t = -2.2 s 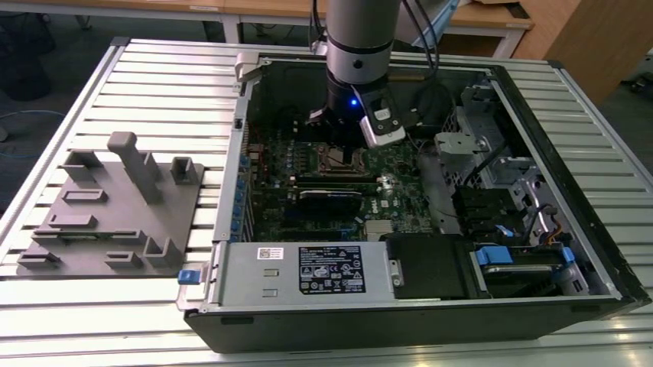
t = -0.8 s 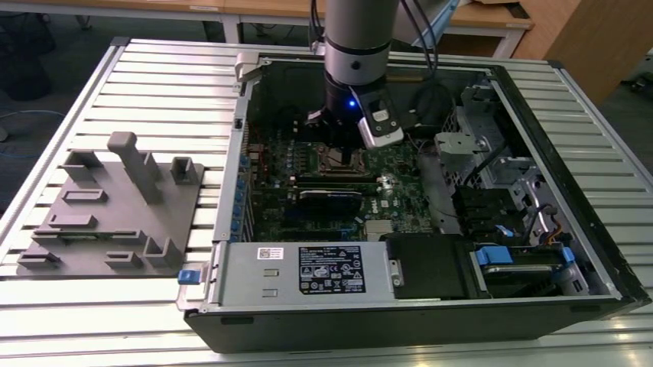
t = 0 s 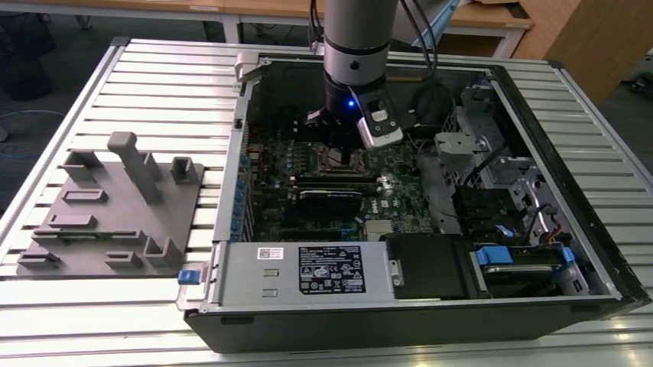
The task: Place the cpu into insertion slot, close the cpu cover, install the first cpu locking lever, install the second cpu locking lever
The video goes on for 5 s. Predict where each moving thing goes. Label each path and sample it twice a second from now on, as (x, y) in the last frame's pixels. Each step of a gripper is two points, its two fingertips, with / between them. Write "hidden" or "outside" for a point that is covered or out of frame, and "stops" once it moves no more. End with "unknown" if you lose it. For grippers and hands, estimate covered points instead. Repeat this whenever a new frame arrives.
gripper: (347, 167)/(346, 167) (345, 167)/(344, 167) (344, 168)/(343, 168) (344, 168)/(343, 168) (342, 168)/(341, 168) (342, 168)/(341, 168) (341, 169)/(341, 169) (340, 171)/(340, 171) (337, 173)/(337, 173) stops

